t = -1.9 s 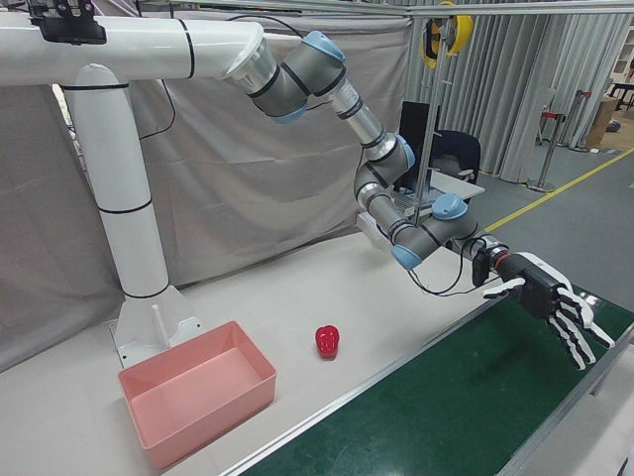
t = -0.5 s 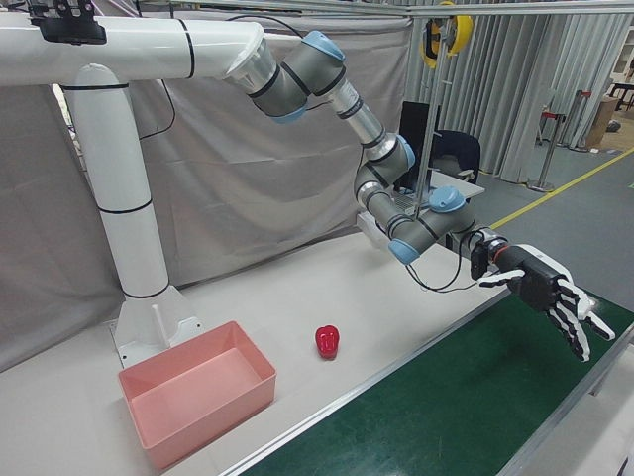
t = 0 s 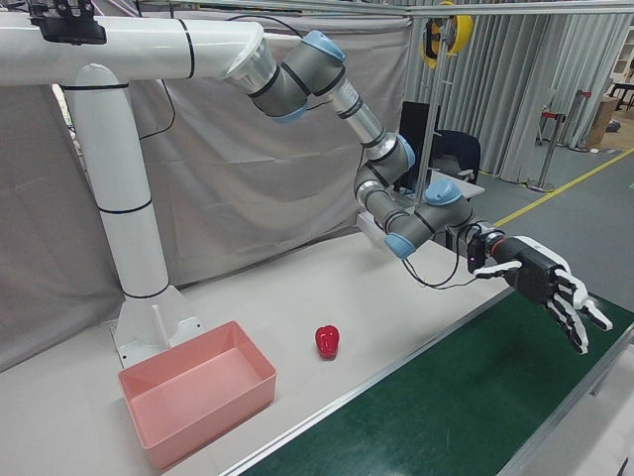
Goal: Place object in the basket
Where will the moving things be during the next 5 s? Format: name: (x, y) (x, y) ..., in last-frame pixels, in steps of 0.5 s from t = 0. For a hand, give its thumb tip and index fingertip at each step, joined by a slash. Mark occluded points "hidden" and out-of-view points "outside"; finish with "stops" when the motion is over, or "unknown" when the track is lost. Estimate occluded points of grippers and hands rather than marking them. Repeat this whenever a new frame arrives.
five-fingered robot hand: (475, 275)/(577, 307) (475, 271)/(577, 303) (475, 267)/(577, 299) (475, 268)/(575, 301) (476, 269)/(574, 304) (477, 271)/(579, 306) (477, 275)/(598, 307) (478, 273)/(595, 307) stops

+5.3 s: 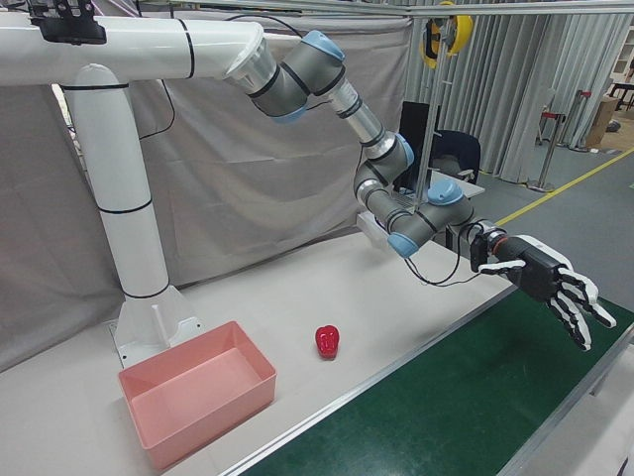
Iron Man plush toy: hidden hidden hidden hidden hidden hidden (333, 469) (347, 466) (361, 463) (375, 459) (390, 455)
five-fingered robot hand: (479, 270)/(591, 303) (479, 270)/(591, 304) (479, 270)/(589, 305) (478, 271)/(587, 306) (478, 272)/(586, 306) (478, 272)/(586, 306) (478, 273)/(585, 306) (476, 276)/(584, 306) (475, 279)/(582, 306) (456, 286)/(559, 311) (411, 300)/(504, 327)

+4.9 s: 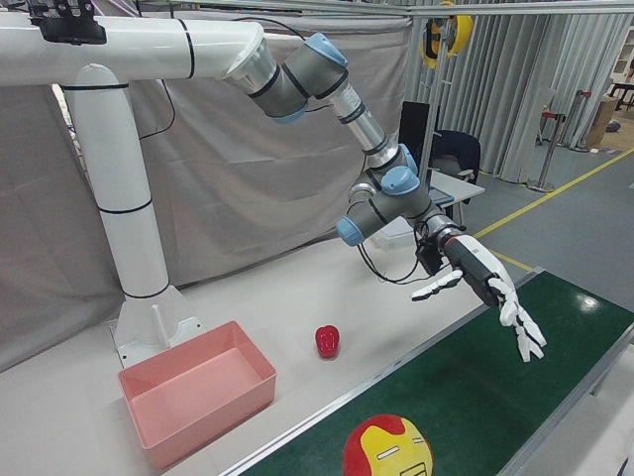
Iron Man plush toy: (388, 455) (401, 450) (413, 445) (425, 440) (433, 435) (441, 429) (444, 420) (438, 387) (393, 364) (324, 350) (254, 337)
five-fingered robot hand: (412, 297)/(505, 323) (404, 321)/(495, 353) (395, 344)/(484, 384) (387, 366)/(474, 413) (387, 376)/(473, 426) (386, 386)/(473, 438) (404, 386)/(446, 411) (407, 354)/(444, 371) (372, 331)/(403, 350) (312, 316)/(330, 340) (252, 302)/(258, 331)

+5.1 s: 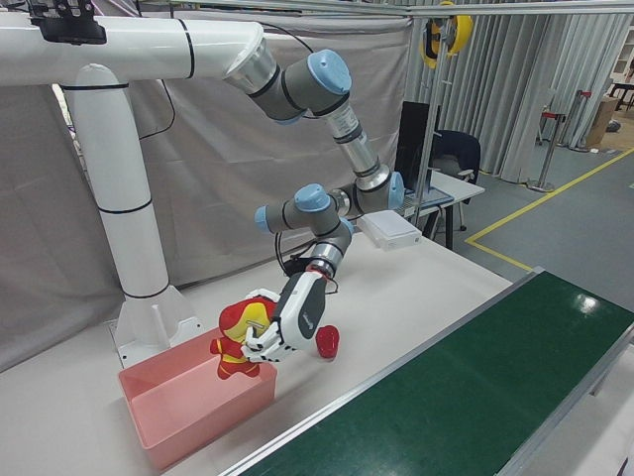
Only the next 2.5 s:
Iron Man plush toy: (246, 335) (228, 341) (210, 346) (198, 354) (201, 366) (204, 378)
five-fingered robot hand: (245, 300)/(249, 330) (229, 299)/(229, 338) (213, 298)/(210, 346) (209, 293)/(206, 345) (234, 277)/(241, 322) (259, 261)/(277, 299)

